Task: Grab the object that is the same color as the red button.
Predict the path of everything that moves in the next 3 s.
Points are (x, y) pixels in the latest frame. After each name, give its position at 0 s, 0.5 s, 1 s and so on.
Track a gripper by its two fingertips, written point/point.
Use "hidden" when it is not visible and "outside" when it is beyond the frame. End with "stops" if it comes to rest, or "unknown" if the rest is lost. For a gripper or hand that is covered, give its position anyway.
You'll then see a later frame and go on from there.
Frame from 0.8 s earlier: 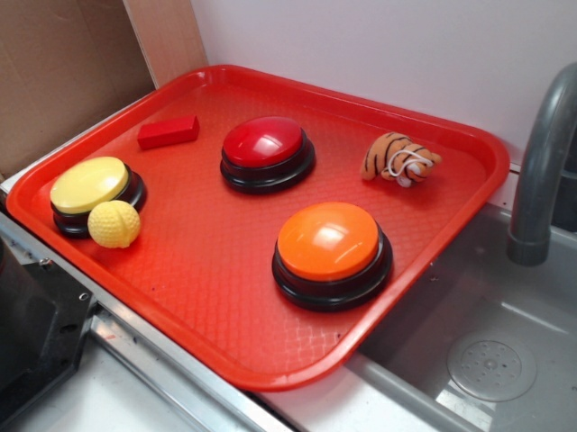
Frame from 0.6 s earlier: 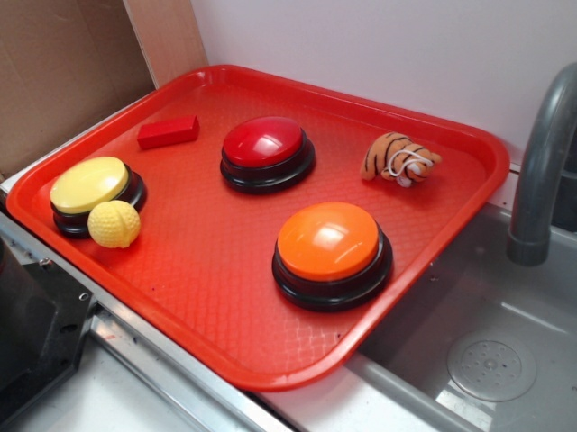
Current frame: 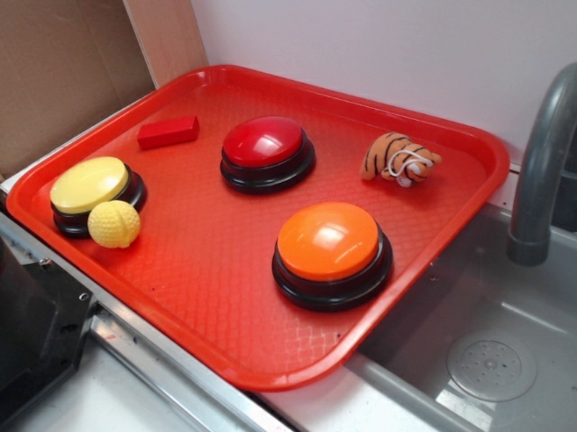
red rectangular block: (169, 132) (169, 132) (169, 132) (169, 132) (169, 132) (169, 121) (171, 101)
robot's right gripper: outside outside (109, 44)/(113, 67) (125, 90)/(129, 118) (152, 129)/(157, 160) (161, 136)/(167, 161) (157, 136)/(168, 154)

